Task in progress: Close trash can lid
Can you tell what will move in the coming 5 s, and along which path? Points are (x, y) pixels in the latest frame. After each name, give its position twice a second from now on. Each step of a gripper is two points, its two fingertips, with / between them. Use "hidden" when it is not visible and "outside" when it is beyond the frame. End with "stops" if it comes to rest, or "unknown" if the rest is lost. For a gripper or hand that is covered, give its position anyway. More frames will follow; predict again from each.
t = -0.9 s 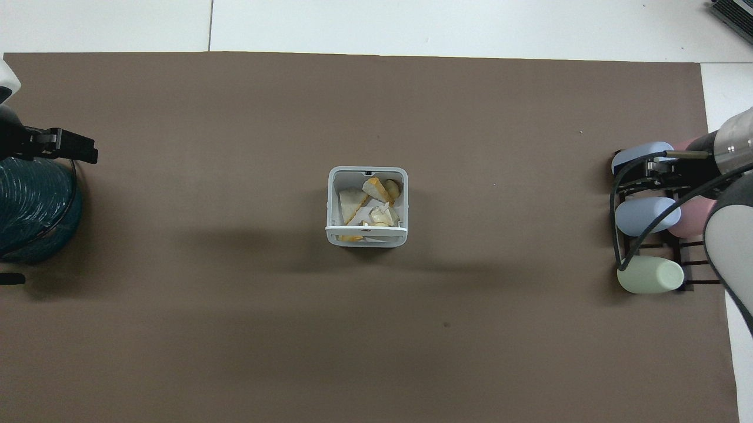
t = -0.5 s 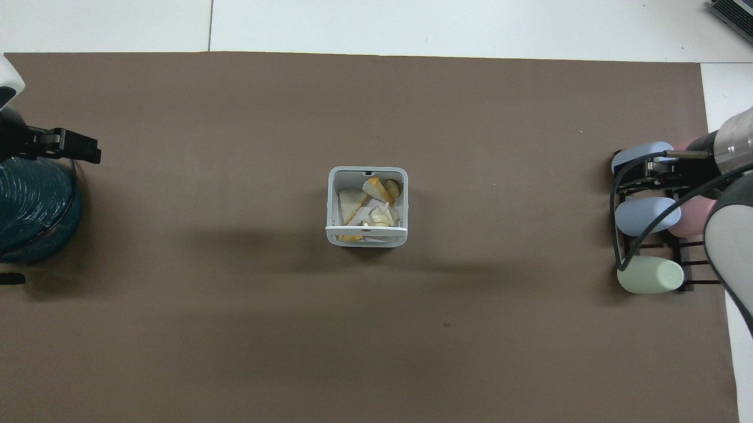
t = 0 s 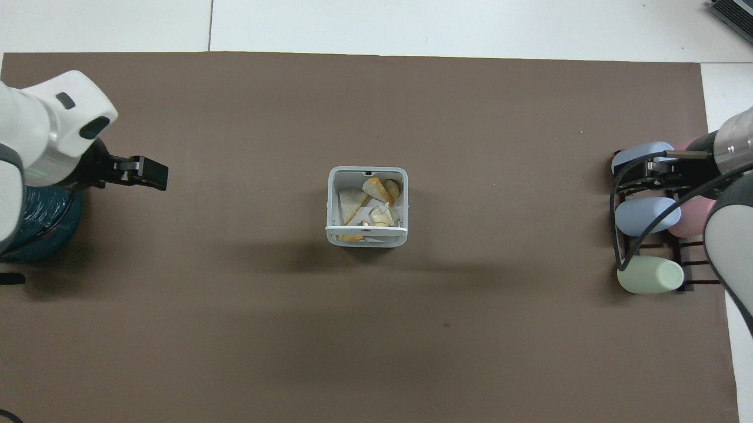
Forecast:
white trash can lid: (367, 234) (367, 234) (367, 234) (367, 234) (369, 227) (369, 215) (368, 209) stops
left gripper: (166, 186)/(167, 172) (241, 215)/(240, 196) (279, 238)/(278, 225) (318, 247)/(316, 237) (344, 227)/(339, 217) (353, 200)/(345, 191) (356, 184)/(348, 176) (361, 172)/(352, 164) (367, 163)/(358, 155) (370, 157)/(361, 149) (340, 136)/(331, 128)

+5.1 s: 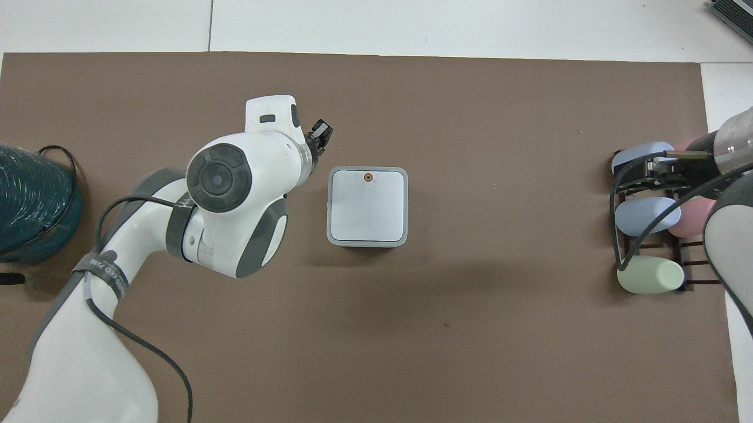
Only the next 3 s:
left gripper: (331, 130)/(322, 122) (276, 135)/(269, 124) (206, 148)/(204, 136) (123, 166)/(120, 152) (51, 182)/(46, 169) (58, 187)/(53, 176) (85, 177)/(82, 169)

